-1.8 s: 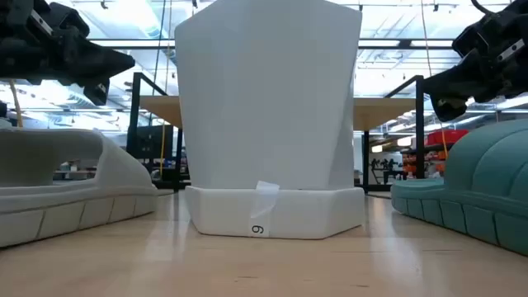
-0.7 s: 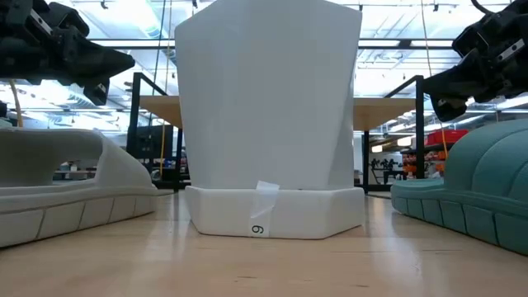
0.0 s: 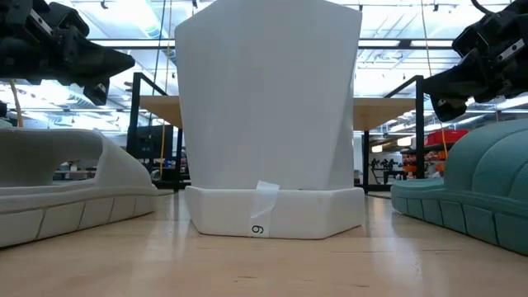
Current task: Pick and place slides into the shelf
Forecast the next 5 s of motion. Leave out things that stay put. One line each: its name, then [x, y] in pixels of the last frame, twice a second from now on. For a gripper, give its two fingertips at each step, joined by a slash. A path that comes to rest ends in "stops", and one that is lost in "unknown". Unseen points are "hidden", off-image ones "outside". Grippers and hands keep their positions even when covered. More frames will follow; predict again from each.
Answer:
robot's left gripper: [133, 63]/[131, 60] [133, 62]/[131, 60] [133, 62]/[131, 60] [133, 62]/[131, 60] [133, 63]/[131, 60] [132, 61]/[132, 59] [132, 59]/[132, 57] [128, 57]/[127, 53] [102, 43]/[102, 42] [67, 30]/[67, 29] [58, 30]/[58, 25]
robot's right gripper: [410, 74]/[408, 75] [410, 74]/[408, 75] [410, 74]/[408, 75] [410, 74]/[408, 75] [410, 74]/[408, 75] [409, 72]/[408, 74] [407, 72]/[407, 75] [443, 101]/[443, 102] [472, 66]/[473, 68] [498, 44]/[498, 46] [520, 15]/[521, 18]

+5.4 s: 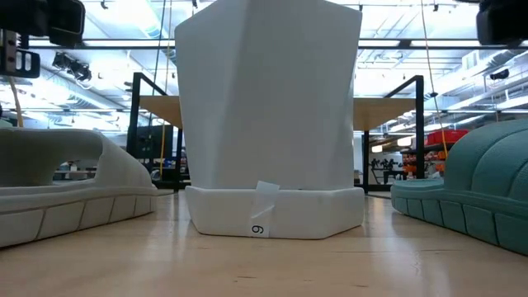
robot's left gripper: [30, 7]/[30, 6] outside outside outside outside stops

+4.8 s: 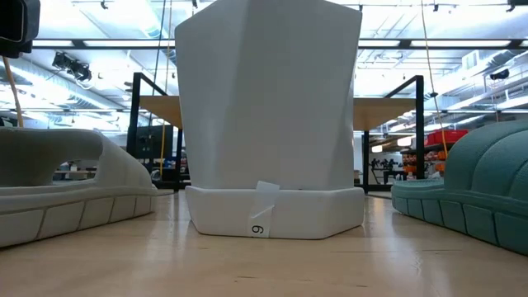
teal slide sandal: hidden [482, 2] [419, 2] [399, 15] [376, 43] [375, 60] [382, 77] [383, 76] [385, 75] [387, 75] [389, 75]
robot's right gripper: outside outside outside outside [364, 7]/[364, 9] [357, 25]/[357, 26] [362, 42]/[362, 43] [368, 46]/[368, 47] [370, 52]/[370, 54] [371, 55]/[368, 62] [379, 57]/[371, 72]

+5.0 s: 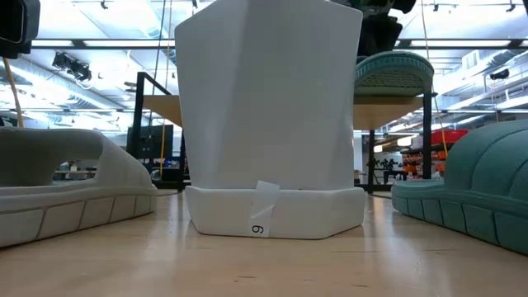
robot's right gripper: [379, 57]/[371, 72] [370, 47]/[360, 65] [367, 56]/[355, 73] [368, 58]/[356, 75] [371, 56]/[357, 73] [370, 57]/[357, 72] outside/[334, 8] outside outside outside outside

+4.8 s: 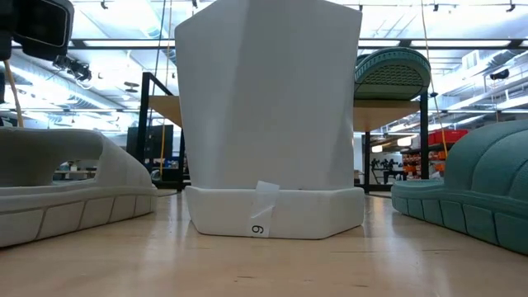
teal slide sandal: [488, 190] [488, 190] [488, 190] [488, 190] [488, 190] [488, 190] [488, 190] [499, 179] [513, 165] [523, 136] [520, 15]
robot's right gripper: outside outside outside outside/[518, 12] outside/[507, 44] outside/[526, 110] outside/[526, 133] outside outside outside outside

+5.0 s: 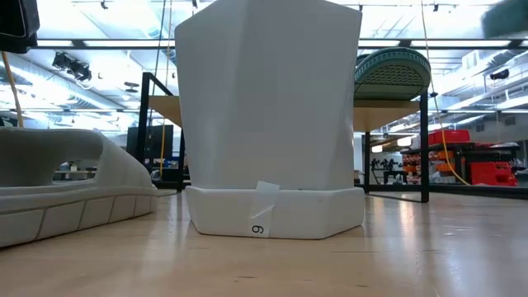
teal slide sandal: [520, 15] [472, 11] [425, 7] [376, 13] [346, 26] hidden hidden hidden hidden hidden hidden
robot's right gripper: outside outside outside outside outside [296, 2]/[296, 3] [288, 18]/[288, 19] [299, 20]/[299, 21] [295, 16]/[295, 17] [296, 9]/[296, 10] [296, 10]/[296, 12]

